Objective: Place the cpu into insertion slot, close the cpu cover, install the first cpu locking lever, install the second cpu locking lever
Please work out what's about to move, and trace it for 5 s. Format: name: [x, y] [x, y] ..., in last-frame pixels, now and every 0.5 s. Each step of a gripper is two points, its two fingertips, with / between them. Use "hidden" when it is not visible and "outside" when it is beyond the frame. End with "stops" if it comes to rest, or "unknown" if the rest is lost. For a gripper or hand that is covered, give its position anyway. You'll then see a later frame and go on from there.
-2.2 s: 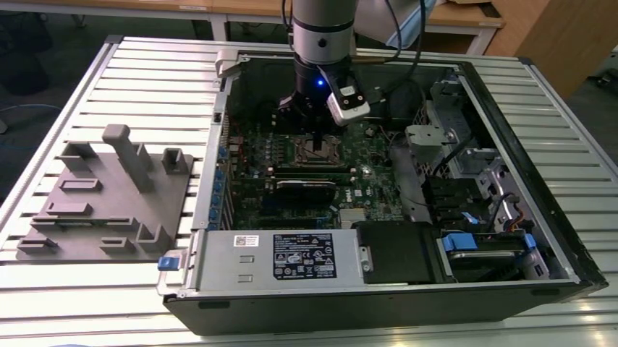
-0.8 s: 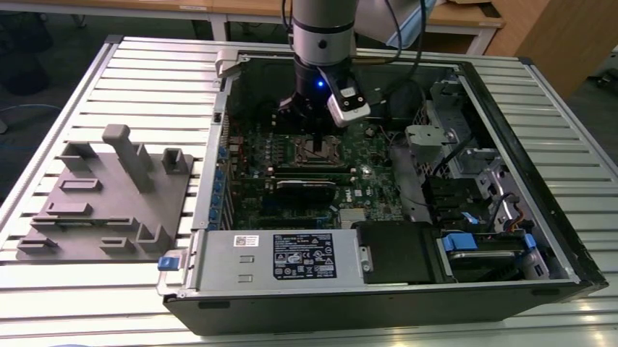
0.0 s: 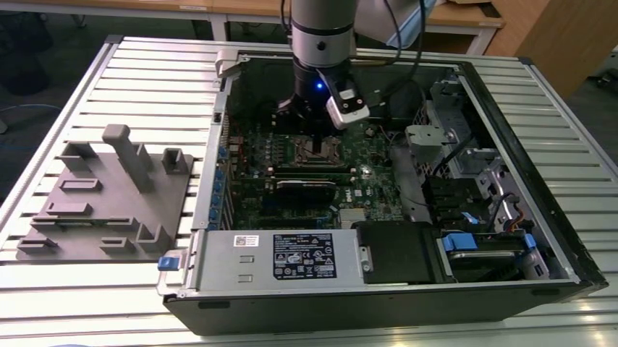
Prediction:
gripper: [316, 151]/[316, 151] [314, 152]/[313, 152] [311, 152]/[311, 152] [310, 153]/[309, 153] [309, 155]/[308, 155] stops

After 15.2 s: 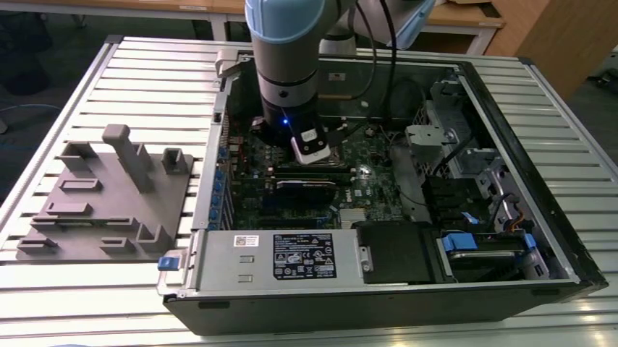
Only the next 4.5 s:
gripper: [292, 158]/[292, 158] [294, 158]/[294, 158] [302, 158]/[301, 158] [308, 158]/[308, 158] [310, 156]/[310, 156] [311, 152]/[311, 152] [312, 151]/[312, 151] stops

